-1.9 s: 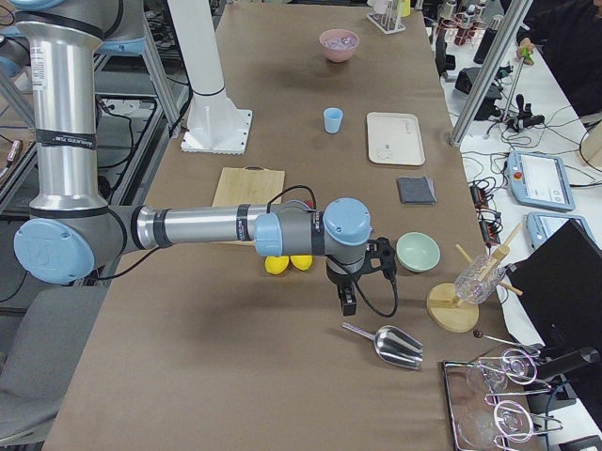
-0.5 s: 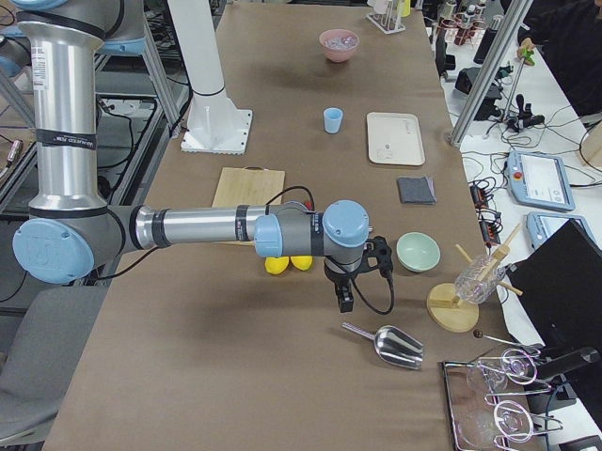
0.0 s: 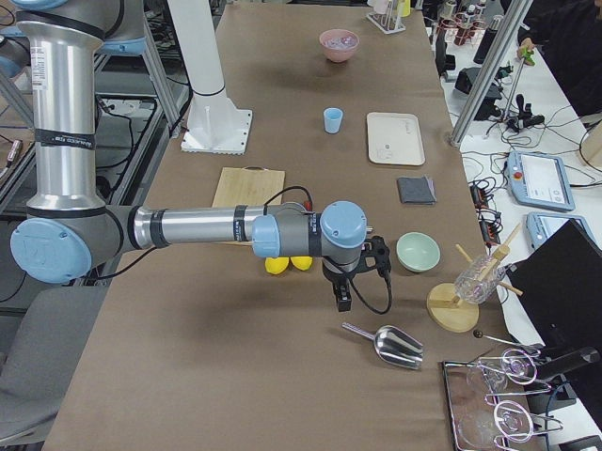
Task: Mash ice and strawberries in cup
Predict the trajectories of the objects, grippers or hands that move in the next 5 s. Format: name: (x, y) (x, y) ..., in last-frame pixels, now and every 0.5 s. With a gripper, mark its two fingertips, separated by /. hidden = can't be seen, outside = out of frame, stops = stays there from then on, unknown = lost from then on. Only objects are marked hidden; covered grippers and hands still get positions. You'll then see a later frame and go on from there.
robot's left gripper: outside outside outside outside outside (342, 7)/(333, 15) (342, 24)/(331, 31) (342, 30)/(330, 36) (343, 36)/(332, 42) stops
robot's right gripper: (335, 271)/(341, 304) (333, 272)/(340, 305) (333, 271)/(340, 304) (330, 269)/(336, 302) (328, 268)/(334, 301) (328, 267)/(334, 300) stops

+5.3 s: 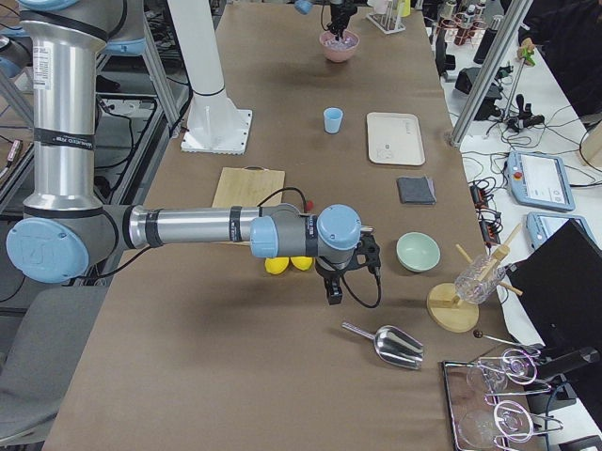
clear ice cube: (340, 41) (338, 39) (335, 57) (332, 77) (330, 94) (331, 97) (331, 101) (331, 103) hidden hidden hidden
robot's left gripper: (340, 42)/(335, 44) (338, 41)/(334, 43) (341, 44)/(338, 45) (336, 73)/(334, 74) (332, 95)/(330, 96) (330, 105)/(328, 107) (331, 108)/(328, 112) (340, 92)/(333, 100) (338, 63)/(330, 71) (330, 44)/(323, 52) (325, 37)/(325, 47)
robot's right gripper: (325, 265)/(331, 297) (325, 264)/(331, 296) (325, 263)/(332, 295) (325, 262)/(332, 294) (326, 262)/(333, 294) (325, 262)/(332, 294) (327, 254)/(334, 285) (327, 229)/(335, 258) (326, 220)/(334, 249) stops

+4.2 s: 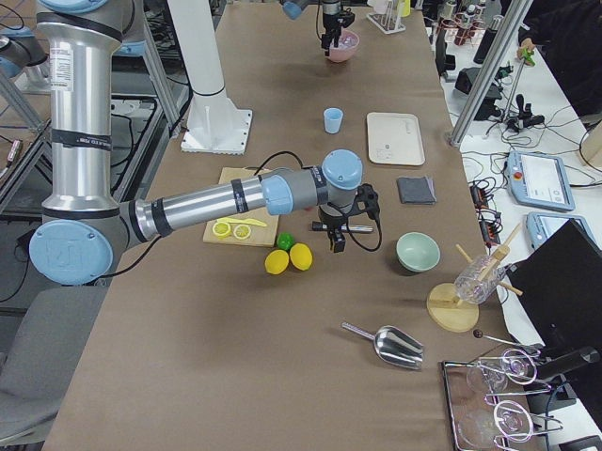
robot's left gripper: (334, 51)/(326, 59) (327, 40)/(325, 49) (325, 37)/(325, 46) (326, 39)/(324, 46) (327, 39)/(324, 46) (329, 40)/(325, 47) (330, 41)/(326, 48) (329, 41)/(326, 49) (328, 45)/(325, 52) (325, 47)/(323, 50) (330, 41)/(328, 43)
robot's right gripper: (326, 220)/(334, 248) (326, 219)/(334, 247) (326, 219)/(334, 247) (325, 219)/(333, 247) (324, 220)/(332, 248) (324, 220)/(331, 248) (323, 221)/(331, 249) (320, 220)/(328, 249) (316, 219)/(323, 247) (311, 217)/(318, 245) (310, 217)/(317, 245)

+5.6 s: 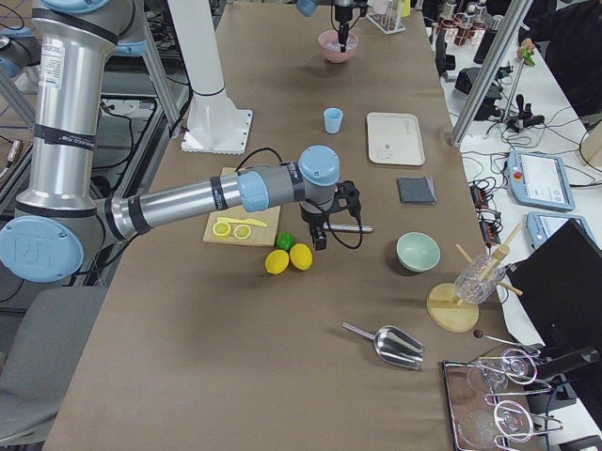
robot's left gripper: (342, 53)/(341, 55) (340, 86)/(340, 88) (337, 105)/(336, 108) (334, 109)/(333, 112) (342, 97)/(340, 105) (351, 67)/(346, 75) (350, 41)/(345, 50) (350, 30)/(345, 40) (349, 33)/(347, 43) (349, 37)/(347, 45) (351, 39)/(348, 48)

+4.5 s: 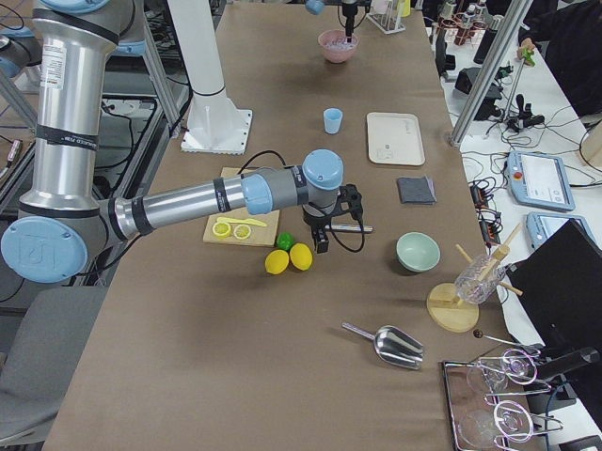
robot's left gripper: (350, 37)/(347, 46) (351, 39)/(348, 48) (350, 40)/(349, 49) (349, 41)/(348, 50) (348, 44)/(347, 53) (349, 49)/(348, 52) (348, 47)/(348, 47) (341, 40)/(340, 44) (336, 37)/(332, 44) (335, 39)/(328, 46) (335, 39)/(326, 46)

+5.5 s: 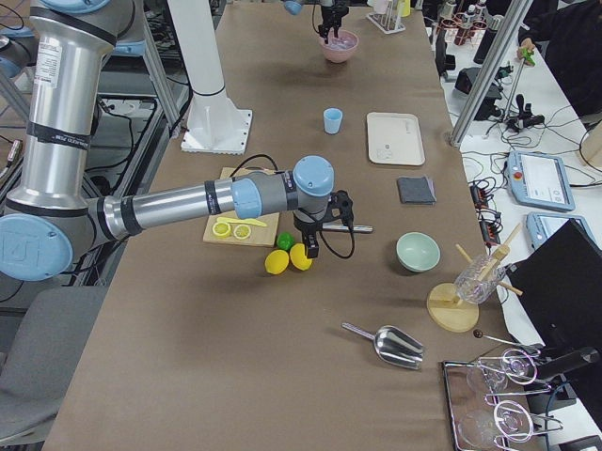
robot's left gripper: (334, 41)/(325, 47) (332, 44)/(325, 49) (330, 46)/(327, 48) (329, 45)/(326, 47) (334, 39)/(331, 40) (337, 63)/(335, 64) (328, 96)/(327, 98) (329, 108)/(328, 110) (333, 113)/(332, 115) (337, 107)/(333, 115) (344, 98)/(340, 107)
robot's right gripper: (303, 225)/(309, 254) (301, 224)/(307, 252) (293, 221)/(299, 250) (287, 218)/(293, 247) (288, 217)/(294, 246) (290, 216)/(296, 245) (298, 210)/(305, 238) (307, 196)/(314, 223) (311, 183)/(318, 208) (308, 177)/(316, 200) (307, 179)/(314, 199)

